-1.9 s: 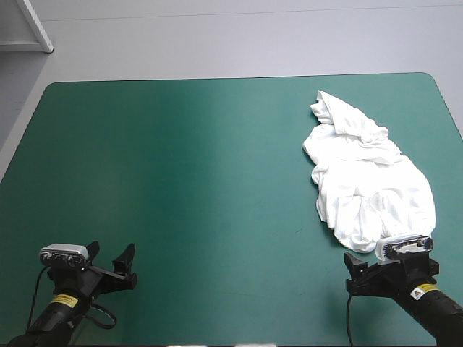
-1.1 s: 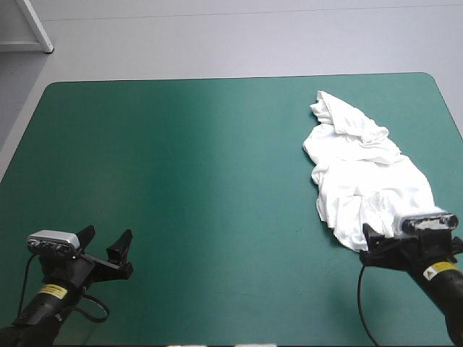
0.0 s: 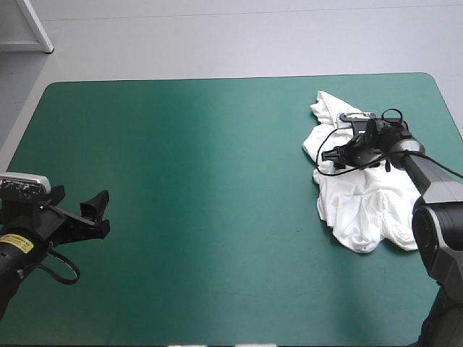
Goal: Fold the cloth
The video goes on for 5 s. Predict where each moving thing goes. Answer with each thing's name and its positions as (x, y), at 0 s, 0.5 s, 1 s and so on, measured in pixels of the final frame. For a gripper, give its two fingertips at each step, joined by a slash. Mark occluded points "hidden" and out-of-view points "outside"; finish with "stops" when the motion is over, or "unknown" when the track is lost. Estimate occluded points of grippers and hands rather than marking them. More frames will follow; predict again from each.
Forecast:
white T-shirt: (369, 176) (280, 194) (220, 223) (203, 237) (203, 237) (203, 237) (203, 237) (203, 237) (200, 237) (196, 235) (187, 206)
left gripper: (61, 187)/(106, 191) (46, 185)/(93, 189) (37, 181)/(87, 185) (54, 175)/(99, 180) (85, 168)/(122, 174) (114, 164)/(143, 170) (137, 168)/(156, 172) (160, 172)/(168, 174) (158, 170)/(162, 171) (143, 165)/(147, 165) (106, 136)/(109, 137)
right gripper: (339, 160)/(352, 159) (239, 187)/(244, 185) (178, 227)/(182, 219) (192, 256)/(201, 242) (239, 272)/(258, 255) (276, 286)/(303, 267) (272, 289)/(297, 271) (267, 292)/(291, 275) (254, 292)/(275, 277) (245, 285)/(253, 279) (276, 229)/(279, 227)

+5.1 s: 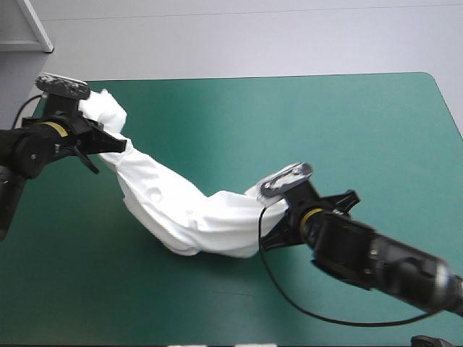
white T-shirt: (184, 199) (241, 137) (228, 149) (213, 163) (204, 176) (205, 181) stops
left gripper: (96, 128)/(100, 129) (2, 100)/(6, 101) (44, 100)/(48, 101) (89, 100)/(93, 101) (134, 105)/(138, 106) (117, 94)/(141, 94) (90, 110)/(126, 112) (82, 188)/(119, 190) (105, 234)/(135, 235) (122, 224)/(147, 223) (132, 215)/(150, 214)
right gripper: (284, 215)/(288, 213) (415, 109)/(419, 107) (378, 99)/(382, 97) (338, 90)/(342, 89) (310, 96)/(313, 95) (311, 98)/(334, 95) (335, 103)/(367, 99) (340, 127)/(372, 122) (335, 134)/(365, 130) (334, 136)/(364, 132) (330, 133)/(353, 130)

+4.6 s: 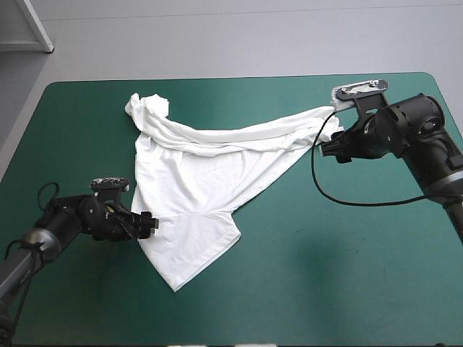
white T-shirt: (205, 181) (206, 181) (206, 180) (207, 173) (208, 141) (224, 158) (242, 185) (234, 195) stops
left gripper: (127, 217)/(150, 215) (134, 214)/(149, 213) (141, 211)/(149, 211) (131, 194)/(134, 194) (63, 127)/(67, 129) outside outside (100, 80)/(105, 81) (161, 112)/(167, 114) (144, 106)/(168, 111) (112, 106)/(139, 112)
right gripper: (334, 136)/(364, 132) (328, 131)/(349, 129) (323, 127)/(334, 126) (329, 114)/(333, 113) (377, 73)/(380, 71) outside outside (382, 83)/(386, 82) (323, 126)/(329, 125) (322, 118)/(348, 116) (348, 110)/(379, 107)

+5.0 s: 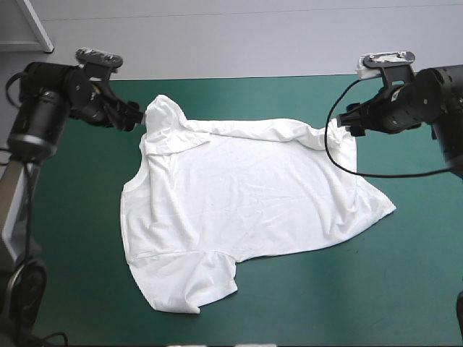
white T-shirt: (235, 197) (235, 197) (235, 197) (236, 197) (237, 197) (201, 210) (126, 204) (113, 203) stops
left gripper: (111, 102)/(139, 108) (114, 152)/(140, 152) (117, 201)/(141, 197) (130, 217)/(146, 215) (144, 215)/(147, 215) (91, 209)/(93, 210) (10, 172)/(13, 172) (10, 159)/(15, 160) (44, 141)/(69, 138) (126, 210)/(152, 213) (175, 258)/(198, 266)
right gripper: (348, 109)/(378, 106) (351, 116)/(383, 113) (354, 123)/(389, 119) (356, 126)/(392, 121) (360, 126)/(396, 121) (360, 126)/(395, 122) (343, 142)/(374, 137) (332, 153)/(361, 147) (329, 157)/(358, 152) (329, 155)/(358, 150) (328, 153)/(357, 148)

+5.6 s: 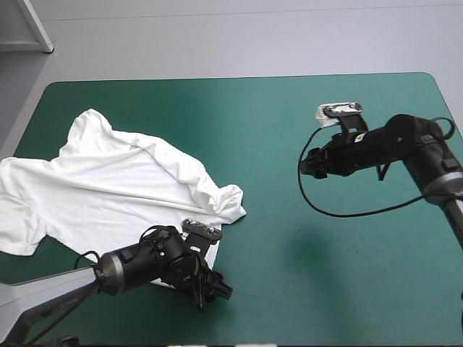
white T-shirt: (113, 203) (113, 203) (115, 201) (117, 200) (161, 174) (223, 135) (240, 117) (237, 124) (242, 143) (242, 162) (242, 172)
left gripper: (198, 275)/(217, 281) (196, 272)/(202, 274) (196, 271)/(199, 273) (196, 271)/(199, 273) (170, 189)/(173, 191) (95, 56)/(99, 58) (38, 0)/(43, 1) outside (160, 41)/(163, 42) (171, 76)/(180, 79) (153, 86)/(175, 92)
right gripper: (310, 154)/(338, 149) (256, 181)/(278, 174) (245, 185)/(258, 181) (242, 185)/(246, 183) (272, 103)/(275, 101) (305, 25)/(309, 23) (320, 0)/(326, 0) outside (286, 26)/(290, 24) (276, 63)/(287, 61) (289, 81)/(316, 76)

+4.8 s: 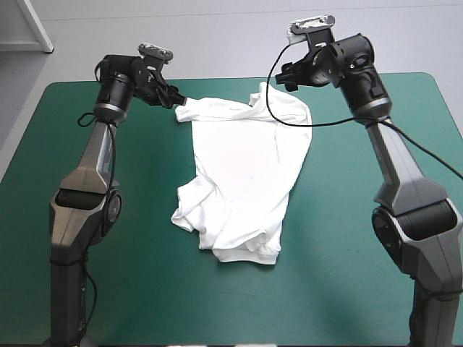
white T-shirt: (242, 172) (242, 172) (242, 172) (242, 172) (242, 172) (242, 170) (242, 165) (228, 130) (213, 101) (228, 123) (223, 137)
left gripper: (158, 90)/(179, 97) (140, 75)/(166, 80) (156, 154)/(179, 159) (174, 190)/(188, 193) (185, 192)/(190, 194) (183, 188)/(186, 190) (173, 179)/(176, 180) (139, 106)/(142, 108) (84, 22)/(88, 25) outside (120, 22)/(124, 25)
right gripper: (283, 71)/(309, 67) (302, 103)/(332, 98) (281, 170)/(308, 162) (260, 220)/(283, 210) (252, 251)/(270, 240) (256, 247)/(269, 240) (265, 233)/(270, 230) (294, 151)/(298, 148) (340, 50)/(345, 46) outside (302, 12)/(306, 9)

